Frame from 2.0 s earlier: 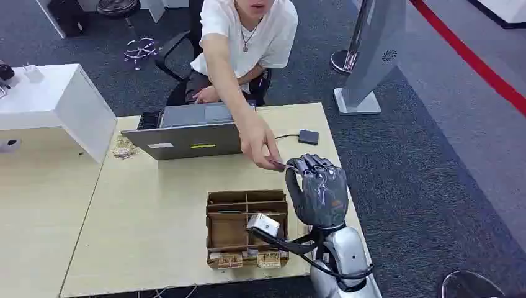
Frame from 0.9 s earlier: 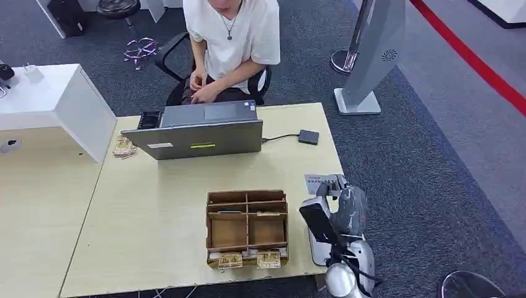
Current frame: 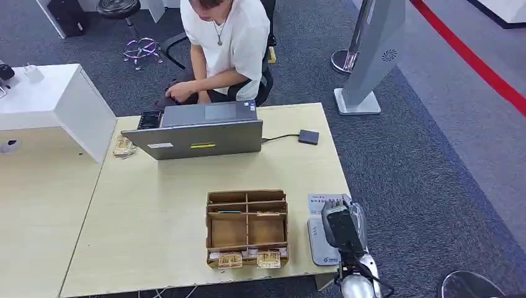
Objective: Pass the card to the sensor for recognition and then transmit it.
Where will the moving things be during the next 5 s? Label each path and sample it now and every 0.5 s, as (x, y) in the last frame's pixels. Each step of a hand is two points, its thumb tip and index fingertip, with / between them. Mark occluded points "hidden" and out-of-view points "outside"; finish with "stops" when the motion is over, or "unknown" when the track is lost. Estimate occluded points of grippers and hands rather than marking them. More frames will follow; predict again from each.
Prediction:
grey-blue card: (325, 204) (333, 214) (334, 218) (339, 228) (340, 231) (340, 229) (339, 228) (343, 214) (342, 196) (337, 178) (315, 147)
robot hand: (328, 205)/(333, 202) (335, 216)/(340, 212) (338, 220)/(343, 216) (342, 229)/(347, 225) (343, 231)/(348, 227) (342, 230)/(347, 226) (342, 229)/(347, 225) (345, 215)/(350, 212) (344, 197)/(349, 194) (339, 179)/(344, 175) (317, 150)/(321, 143)
human hand on the left: (208, 99)/(205, 105) (205, 101)/(201, 107) (205, 99)/(203, 105) (220, 96)/(221, 103) (229, 89)/(231, 97) (236, 80)/(234, 90) (199, 78)/(194, 86) (190, 84)/(180, 92) (188, 90)/(176, 98) (183, 94)/(170, 101) (182, 96)/(169, 104)
human hand on the right: (168, 90)/(167, 97) (165, 86)/(164, 93) (168, 90)/(168, 97) (185, 94)/(186, 101) (205, 92)/(205, 100) (227, 85)/(225, 95) (259, 70)/(265, 75) (267, 58)/(276, 60) (271, 55)/(283, 55) (277, 58)/(292, 56) (284, 109)/(308, 116)

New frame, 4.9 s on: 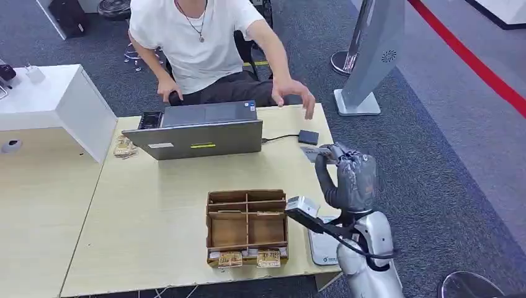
grey-blue card: (317, 155) (307, 116) (290, 87) hidden hidden hidden hidden hidden hidden hidden hidden
robot hand: (320, 157)/(324, 151) (307, 121)/(311, 114) (292, 132)/(292, 91) (282, 151)/(281, 99) (275, 183)/(279, 132) (266, 220)/(272, 166) (266, 233)/(263, 181) (271, 230)/(263, 184) (273, 228)/(266, 190) (275, 226)/(268, 195) (275, 225)/(269, 200)
human hand on the left: (181, 95)/(168, 103) (186, 99)/(173, 106) (187, 101)/(176, 107) (212, 90)/(209, 99) (235, 84)/(235, 95) (242, 85)/(241, 96) (235, 79)/(236, 92) (232, 75)/(232, 89) (238, 75)/(240, 90) (243, 75)/(247, 91) (242, 87)/(245, 99)
human hand on the right: (280, 104)/(308, 116) (297, 128)/(307, 114) (281, 87)/(292, 87) (244, 74)/(250, 82) (228, 81)/(229, 89) (235, 84)/(234, 92) (228, 79)/(228, 88) (224, 76)/(225, 85) (232, 75)/(233, 85) (238, 74)/(240, 85) (240, 86)/(244, 97)

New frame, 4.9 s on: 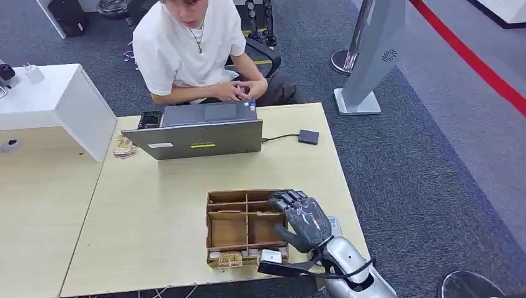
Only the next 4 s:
yellow printed card: (268, 214) (268, 214) (268, 214) (268, 214) (268, 211) (266, 203) (260, 179) (251, 129) (239, 75)
robot hand: (275, 225)/(269, 200) (275, 224)/(268, 201) (275, 220)/(271, 207) (275, 217)/(273, 209) (274, 215)/(273, 207) (275, 210)/(273, 201) (270, 190)/(268, 180) (262, 137)/(265, 127) (246, 146)/(251, 91)
human hand on the left: (244, 85)/(248, 98) (235, 94)/(234, 102) (232, 94)/(231, 103) (232, 93)/(231, 102) (234, 91)/(233, 100) (236, 89)/(236, 98) stops
human hand on the right: (240, 84)/(244, 96) (240, 95)/(244, 102) (236, 95)/(241, 102) (235, 93)/(241, 101) (234, 90)/(240, 99) (244, 79)/(254, 87) (244, 114)/(264, 112) (239, 134)/(258, 126) (236, 79)/(249, 72)

